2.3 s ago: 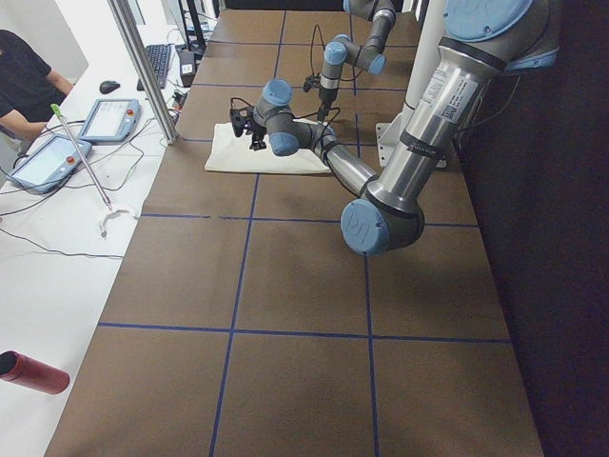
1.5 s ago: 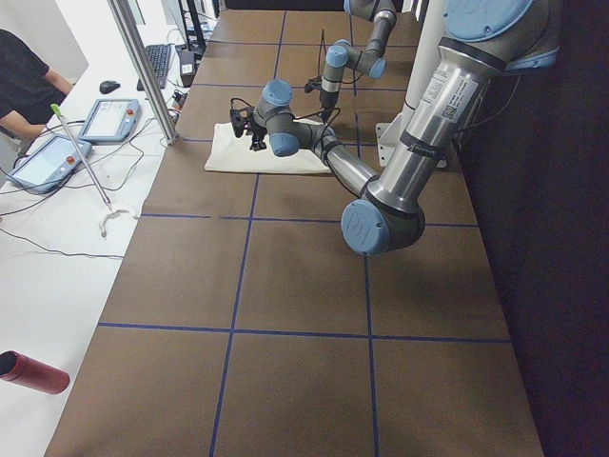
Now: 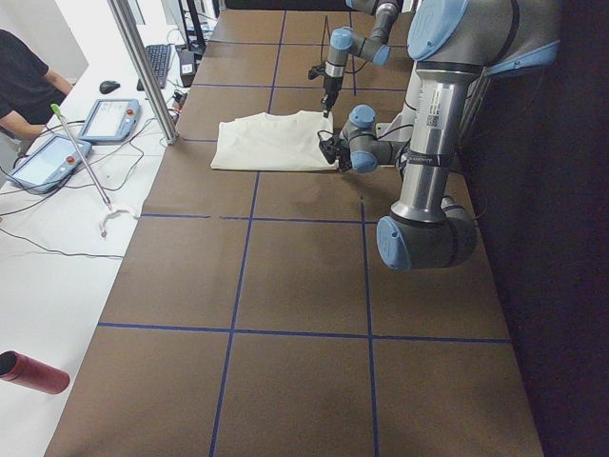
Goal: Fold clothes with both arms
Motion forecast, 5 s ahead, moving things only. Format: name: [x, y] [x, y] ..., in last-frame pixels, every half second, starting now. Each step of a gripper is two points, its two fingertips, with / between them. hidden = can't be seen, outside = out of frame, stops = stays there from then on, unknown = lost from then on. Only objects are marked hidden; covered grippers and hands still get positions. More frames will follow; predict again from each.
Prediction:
cream folded garment: [274, 143] [274, 143] [281, 142] [300, 141] [308, 141] [300, 143] [295, 143] [293, 143] stops
robot's left gripper: [337, 170]/[331, 159] [336, 168]/[331, 159] [334, 160]/[333, 160] [362, 146]/[362, 145] [355, 128]/[354, 127] [312, 135]/[311, 134] [293, 146]/[293, 145] [280, 151]/[279, 150] [279, 156]/[278, 147] [281, 160]/[281, 160] [284, 160]/[284, 160]
robot's right gripper: [325, 117]/[325, 117] [325, 117]/[326, 116] [326, 116]/[326, 116] [349, 110]/[350, 110] [350, 99]/[350, 99] [315, 102]/[316, 101] [297, 108]/[297, 107] [291, 113]/[291, 112] stops

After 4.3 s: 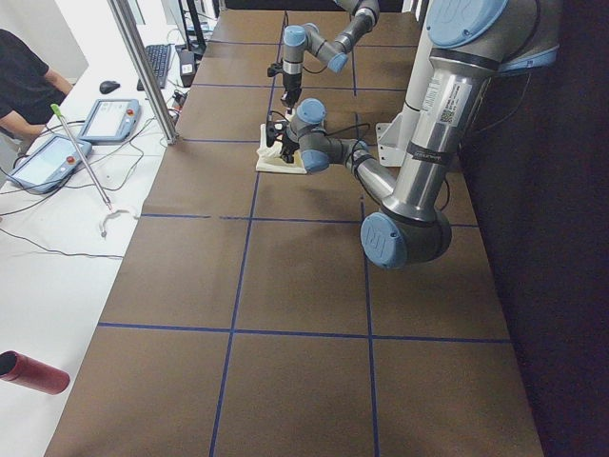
robot's left gripper: [282, 158]/[282, 155] [281, 161]/[281, 161] [292, 161]/[292, 161] [312, 161]/[312, 160] [329, 164]/[329, 164] [303, 155]/[303, 153] [291, 159]/[290, 150] [287, 162]/[286, 155] [285, 157]/[285, 157] stops
robot's right gripper: [289, 114]/[290, 113] [287, 114]/[288, 114] [287, 114]/[288, 114] [287, 114]/[288, 113] [287, 114]/[287, 113] [287, 114]/[287, 113] [287, 114]/[287, 113] [287, 114]/[288, 113] [285, 115]/[286, 114] [279, 116]/[279, 116] [274, 122]/[275, 121]

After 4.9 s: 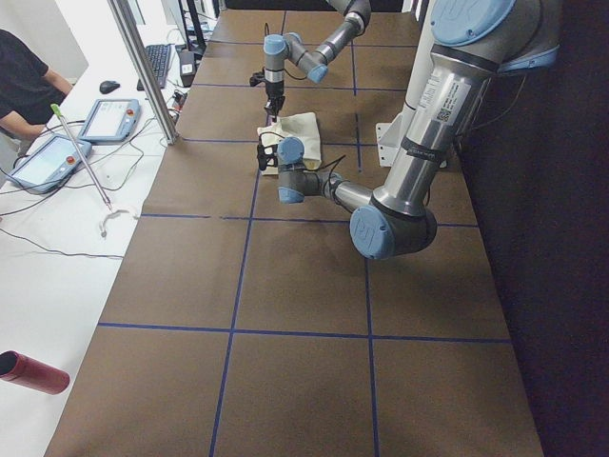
cream folded garment: [289, 143] [289, 144] [288, 145] [287, 146] [287, 147] [290, 150] [293, 153] [296, 156] stops
robot's left gripper: [283, 160]/[283, 159] [282, 165]/[282, 163] [284, 161]/[283, 152] [296, 144]/[296, 144] [309, 154]/[309, 154] [311, 165]/[311, 165] [314, 171]/[314, 170] [316, 177]/[316, 177] [321, 180]/[321, 180] [321, 187]/[321, 187] [323, 197]/[323, 197]
robot's right gripper: [274, 121]/[275, 121] [264, 118]/[270, 113] [255, 99]/[266, 93] [262, 92]/[272, 87] [262, 92]/[272, 87] [262, 92]/[272, 87] [263, 93]/[273, 88] [263, 94]/[274, 88] [264, 95]/[274, 89] [265, 96]/[275, 90] [266, 90]/[276, 85]

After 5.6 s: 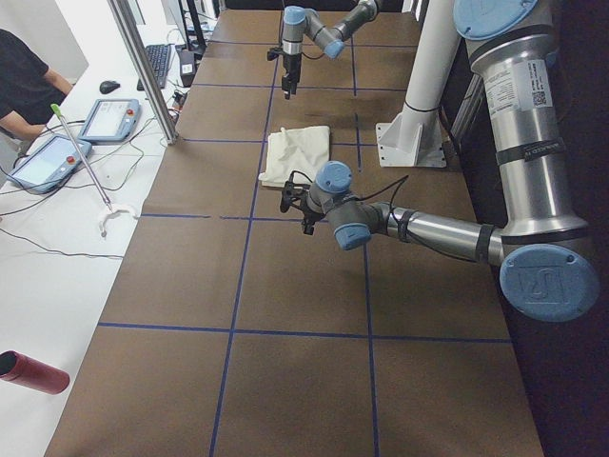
robot's left gripper: [305, 223]/[305, 223] [300, 229]/[300, 229] [300, 229]/[300, 229] [300, 229]/[300, 229] [300, 230]/[300, 230] [297, 238]/[297, 237] [277, 270]/[277, 270] [270, 289]/[273, 276] [292, 316]/[296, 283] [304, 319]/[306, 284] [307, 317]/[308, 283]
robot's right gripper: [284, 96]/[292, 90] [302, 123]/[303, 122] [295, 136]/[295, 136] [274, 143]/[274, 143] [249, 126]/[249, 126] [257, 81]/[257, 81] [287, 34]/[287, 34] [305, 10]/[305, 9] [310, 8]/[310, 0] stops

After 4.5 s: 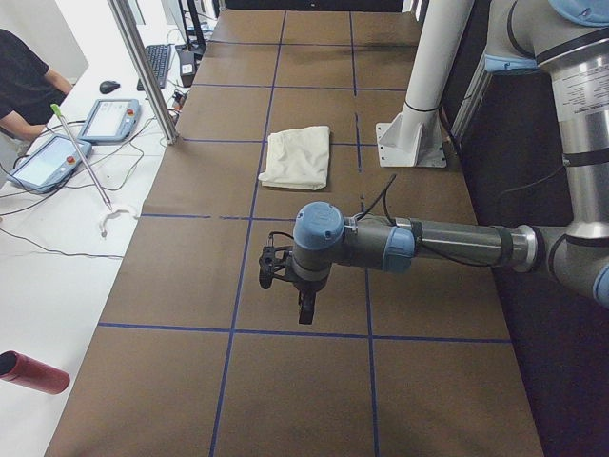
robot's left gripper: [304, 318]/[306, 284] [307, 318]/[308, 283] [308, 326]/[311, 292] [315, 332]/[318, 297] [316, 331]/[320, 297] [318, 332]/[322, 299] [319, 333]/[323, 300] [320, 335]/[323, 301] [316, 336]/[320, 303] [298, 324]/[304, 291] [288, 318]/[295, 286]

